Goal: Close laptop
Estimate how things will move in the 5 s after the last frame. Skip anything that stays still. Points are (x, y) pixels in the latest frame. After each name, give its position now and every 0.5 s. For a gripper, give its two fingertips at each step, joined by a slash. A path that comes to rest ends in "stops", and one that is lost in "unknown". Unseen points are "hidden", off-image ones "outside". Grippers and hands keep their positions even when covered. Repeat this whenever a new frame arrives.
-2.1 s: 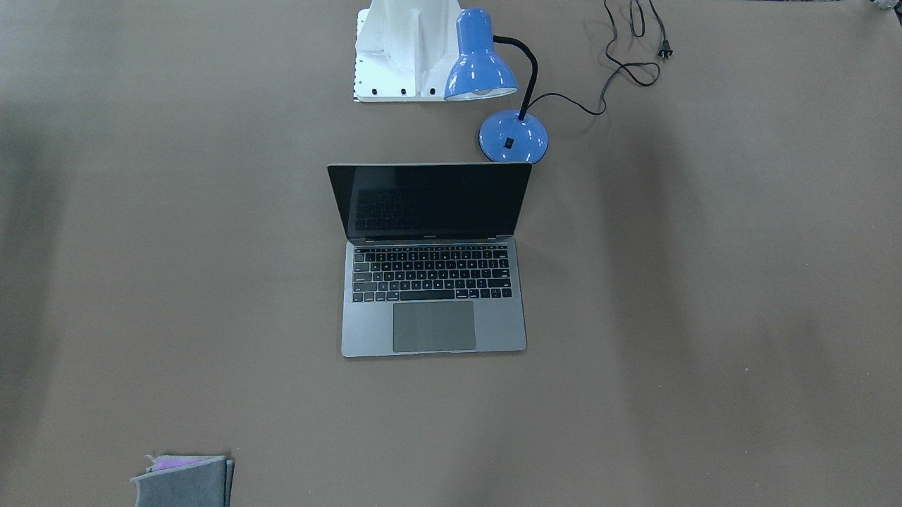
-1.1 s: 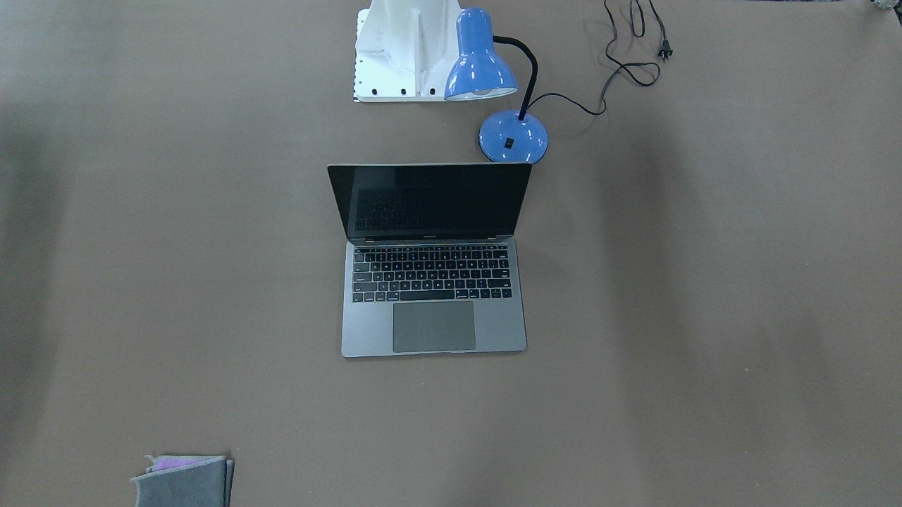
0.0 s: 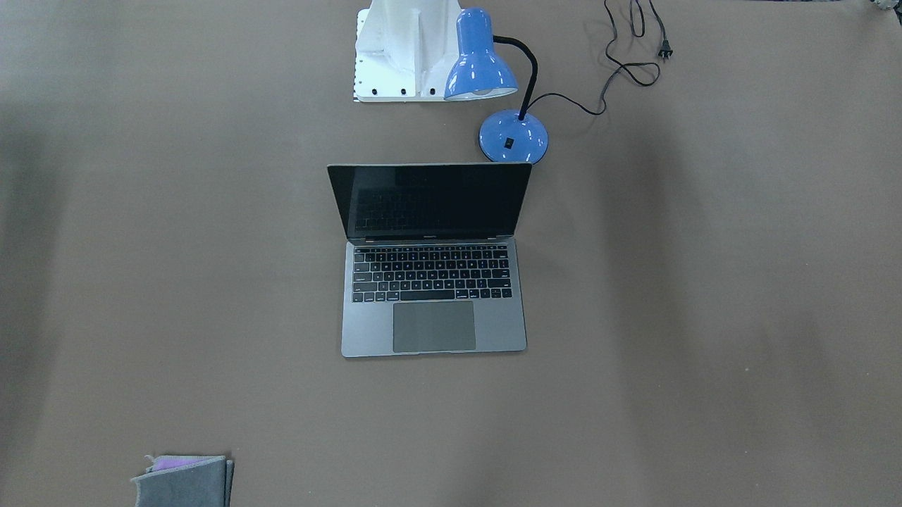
robot's left gripper: outside outside outside outside outside (899, 221)/(849, 225) (766, 220)/(716, 226) (676, 194)/(627, 199) (579, 166)/(554, 167) (527, 150)/(527, 150) (511, 142)/(511, 142)
robot's right gripper: outside outside outside outside outside outside (68, 276)/(4, 291) (175, 232)/(119, 241) (246, 162)/(221, 168) (285, 126)/(285, 126) (320, 119)/(320, 119)

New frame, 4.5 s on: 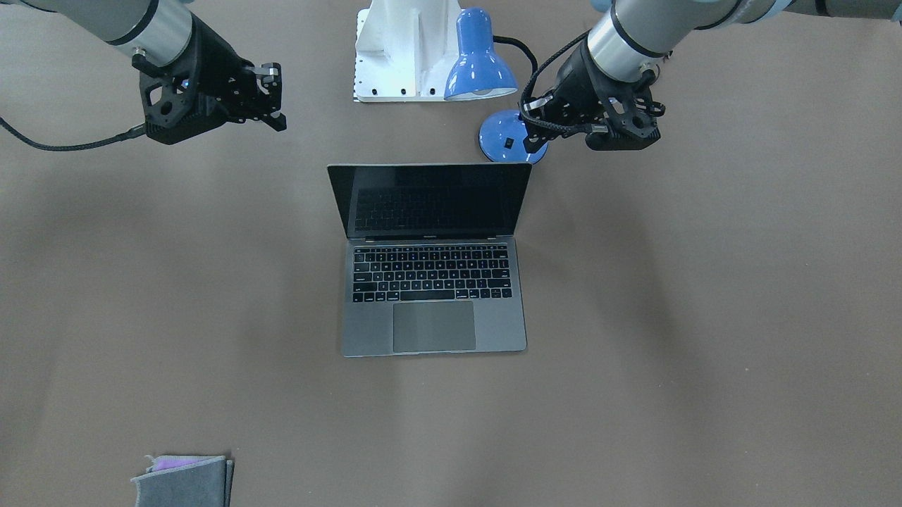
silver laptop: (431, 261) (431, 261) (431, 261) (431, 261) (431, 261) (432, 270) (432, 281) (433, 291) stops
robot's left gripper: (528, 150)/(528, 150) (511, 143)/(511, 143) (503, 138)/(503, 138) (505, 151)/(505, 151) (502, 158)/(502, 158) (489, 167)/(489, 167) (486, 194)/(486, 194) (490, 231)/(490, 231) (494, 262)/(494, 262) (491, 294)/(491, 294) (496, 312)/(496, 312)
robot's right gripper: (284, 126)/(284, 126) (320, 119)/(320, 119) (335, 126)/(335, 126) (347, 148)/(347, 148) (355, 161)/(355, 161) (357, 175)/(357, 175) (356, 197)/(356, 197) (362, 230)/(362, 230) (381, 259)/(381, 259) (390, 306)/(390, 306) (386, 327)/(386, 327)

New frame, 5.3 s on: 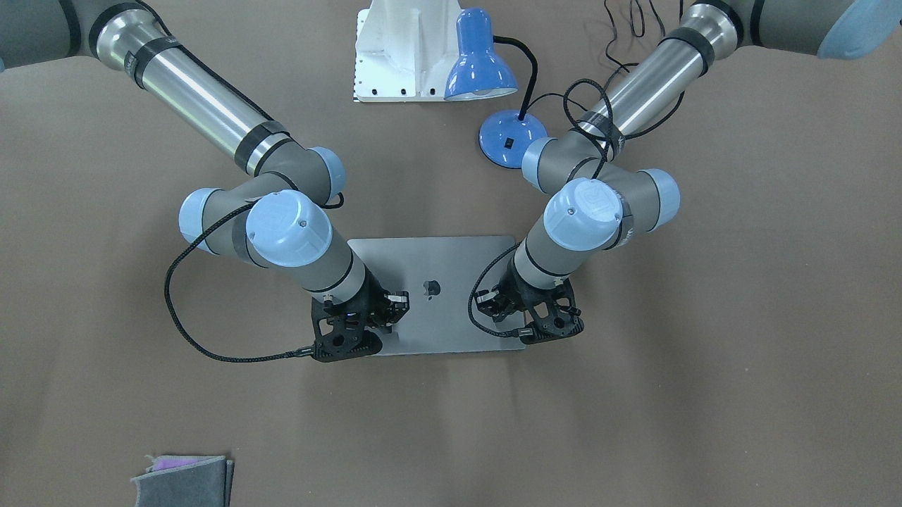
robot's left gripper: (495, 317)/(495, 317) (496, 318)/(496, 318) (494, 316)/(494, 316) (489, 314)/(489, 314) (534, 313)/(517, 317) (726, 312)/(682, 322) outside/(859, 263) outside outside stops
robot's right gripper: (388, 329)/(388, 329) (392, 330)/(392, 330) (388, 334)/(388, 334) (361, 342)/(361, 342) (254, 344)/(225, 346) (92, 345)/(24, 354) outside outside outside stops

